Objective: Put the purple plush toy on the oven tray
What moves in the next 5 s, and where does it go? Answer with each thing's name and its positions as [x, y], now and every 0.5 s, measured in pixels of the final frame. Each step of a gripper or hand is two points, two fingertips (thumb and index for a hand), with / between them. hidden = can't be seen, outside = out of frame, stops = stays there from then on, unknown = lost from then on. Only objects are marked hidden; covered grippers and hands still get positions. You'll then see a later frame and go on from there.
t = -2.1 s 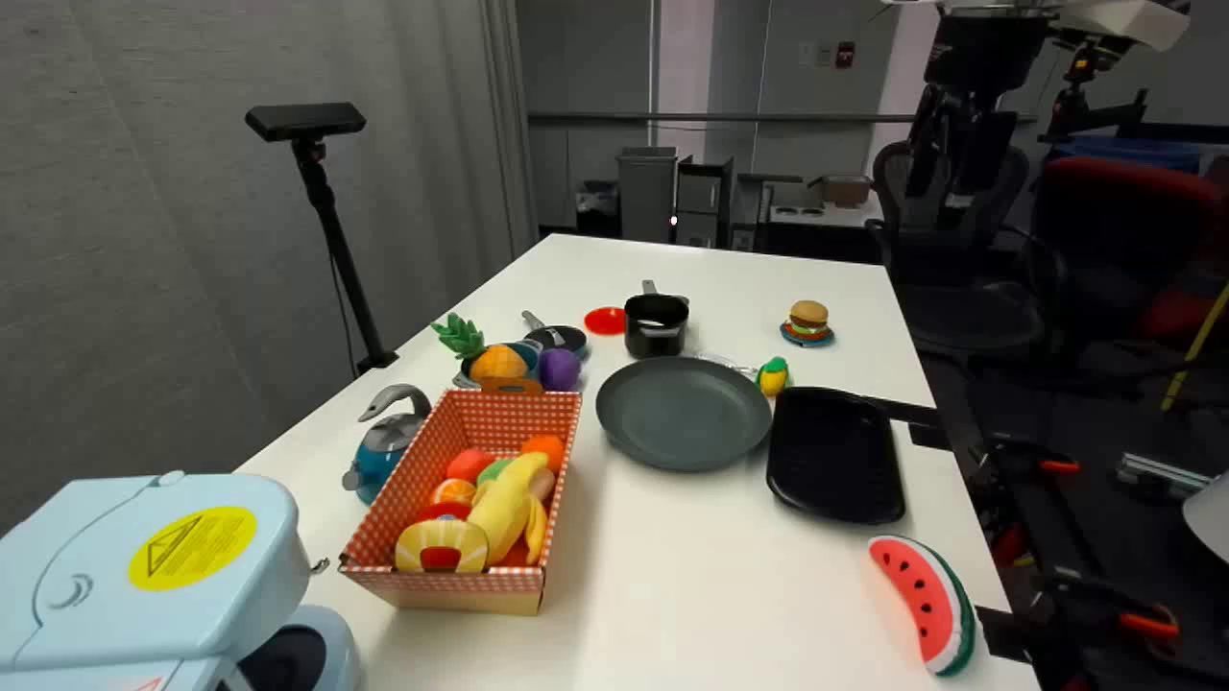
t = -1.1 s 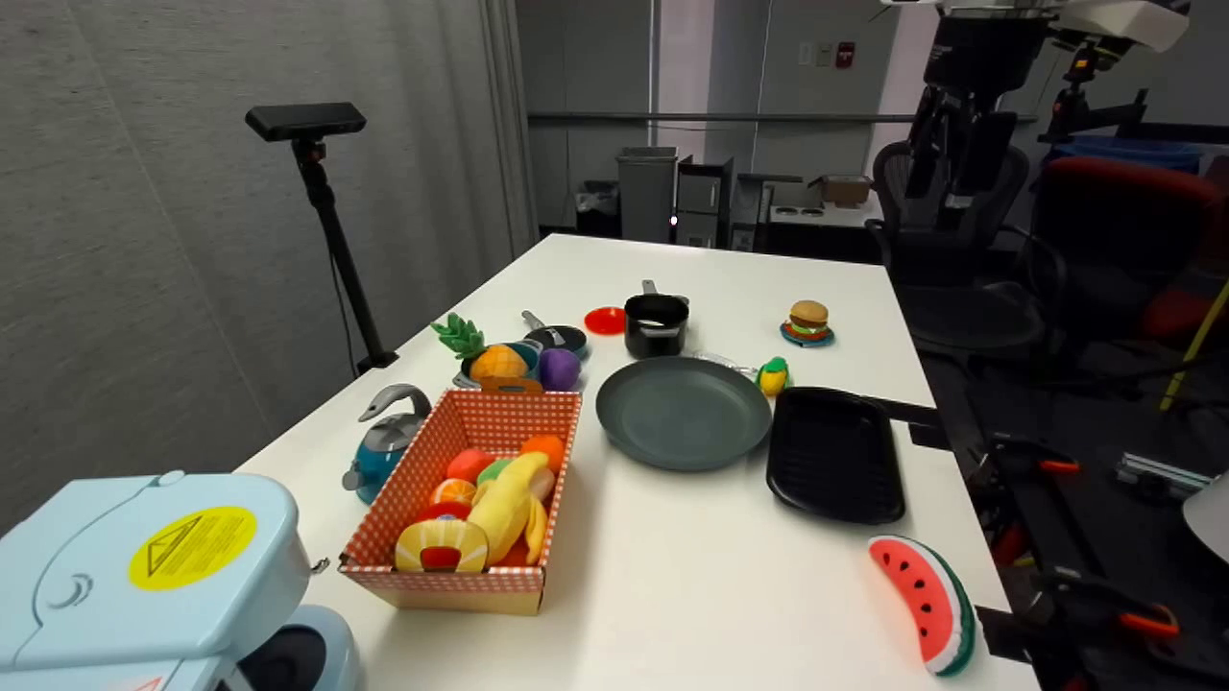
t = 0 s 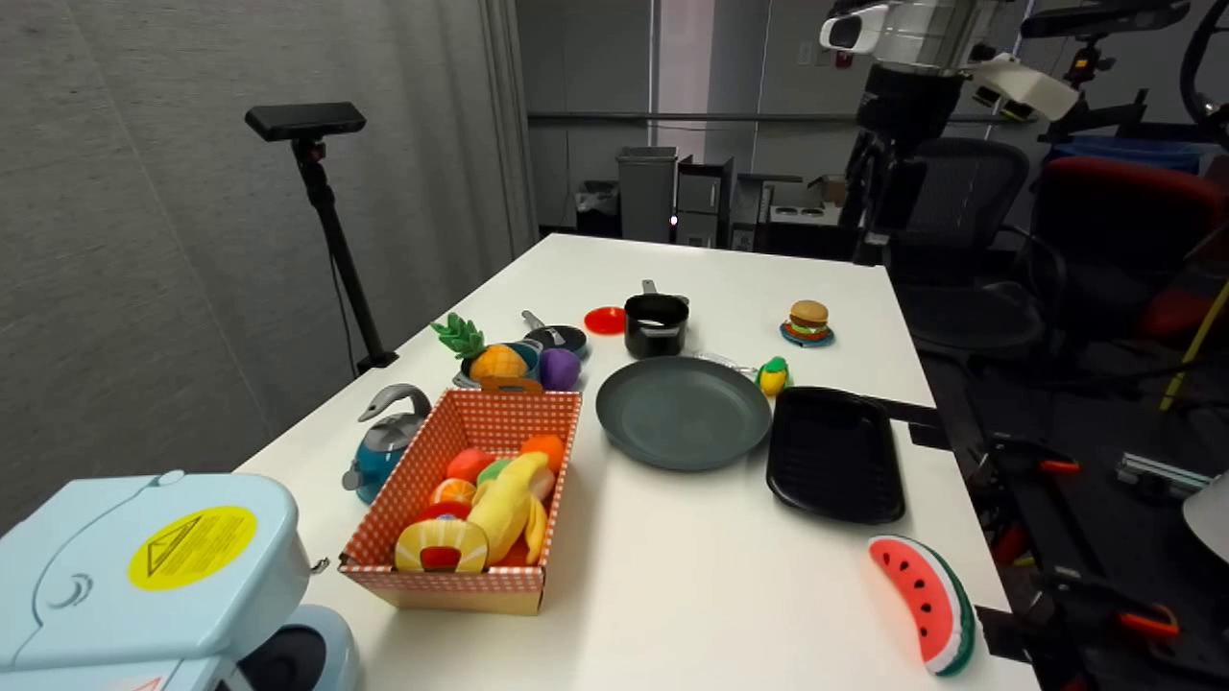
human hand: outside outside outside [1187, 212]/[1154, 222] [1161, 227]/[1126, 234] [1135, 243]/[1098, 247] [1116, 259]/[1079, 268] [1117, 269]/[1078, 279] [1134, 251]/[1096, 255] [1163, 226]/[1128, 230] [1196, 217]/[1162, 220]
gripper: [847, 226]/[862, 261] [769, 267]/[771, 304] [706, 301]/[689, 335] [659, 303]/[631, 334] [623, 294]/[590, 321] [596, 302]/[562, 328] [583, 322]/[549, 350] [579, 333]/[545, 361] [576, 343]/[542, 371] [562, 327]/[526, 353] [560, 306]/[523, 329]

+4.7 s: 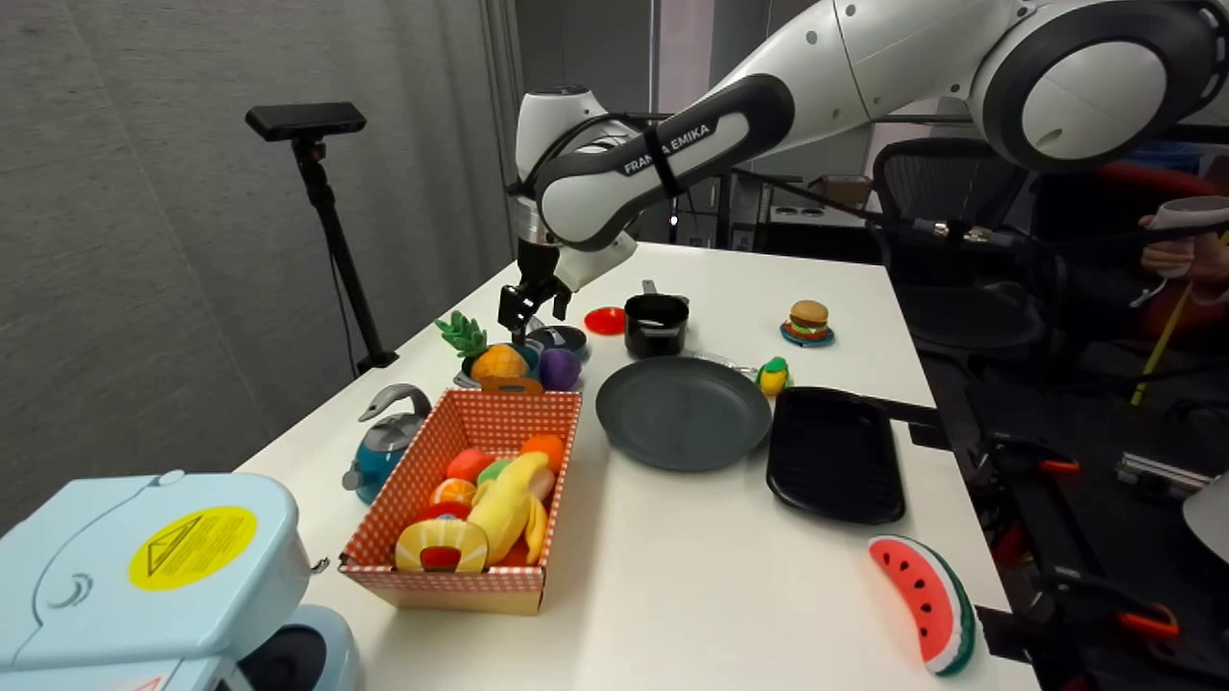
purple plush toy: [559, 369] [559, 369] [559, 369] [559, 369] [559, 369] [559, 369] [559, 370] [560, 370] [573, 356] [587, 342] [607, 322]
human hand: [1177, 219]/[1143, 225] [1210, 216]/[1178, 218] [1215, 229]/[1184, 236] [1209, 244]/[1176, 254] [1163, 259]/[1124, 274] [1142, 265]/[1102, 281] [1137, 268]/[1098, 282] [1133, 271]/[1095, 284] outside outside outside
gripper: [559, 317]/[522, 341] [562, 303]/[525, 326] [582, 319]/[546, 343] [605, 338]/[571, 364] [608, 343]/[574, 370] [605, 338]/[571, 364] [590, 346]/[558, 370] [575, 363]/[555, 380] [570, 369]/[566, 373] [594, 367]/[591, 370] [618, 316]/[616, 319]

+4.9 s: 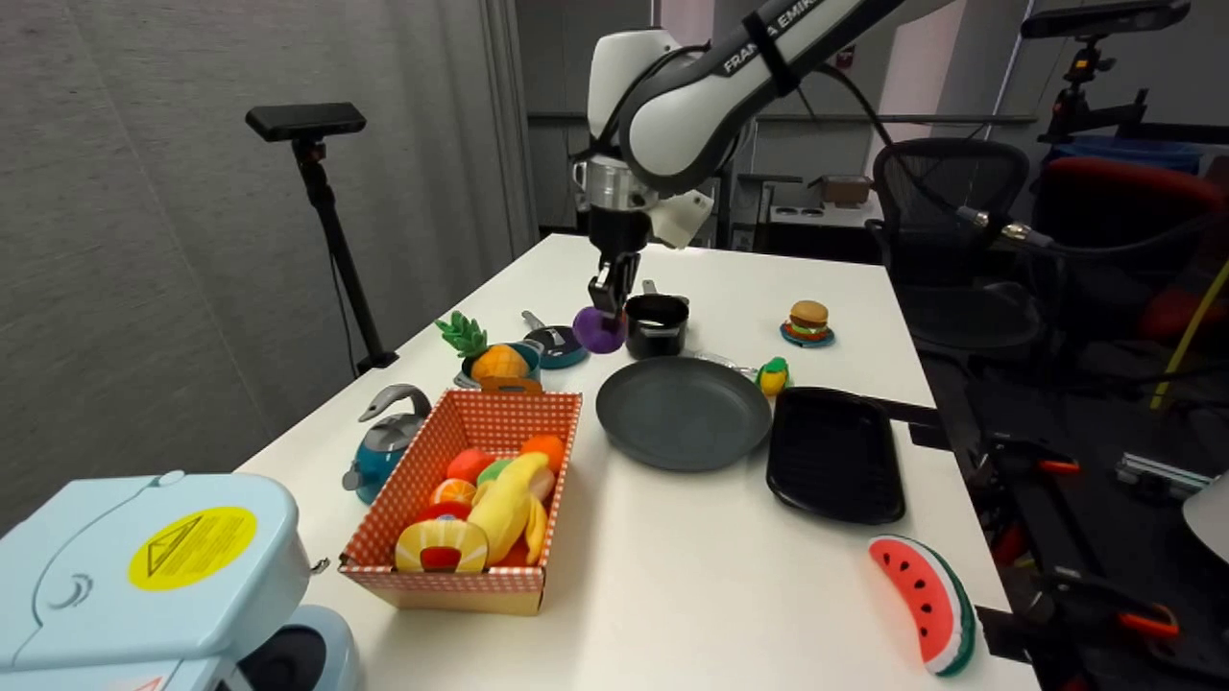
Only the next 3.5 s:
purple plush toy: [599, 330] [654, 267] [712, 224] [774, 214] [811, 213] [814, 336] [813, 428] [816, 426]
gripper: [614, 324]/[612, 328] [659, 262]/[657, 265] [742, 210]/[741, 212] [806, 207]/[806, 209] [832, 207]/[833, 208] [844, 201]/[850, 211] [846, 190]/[858, 205] [848, 190]/[861, 204]

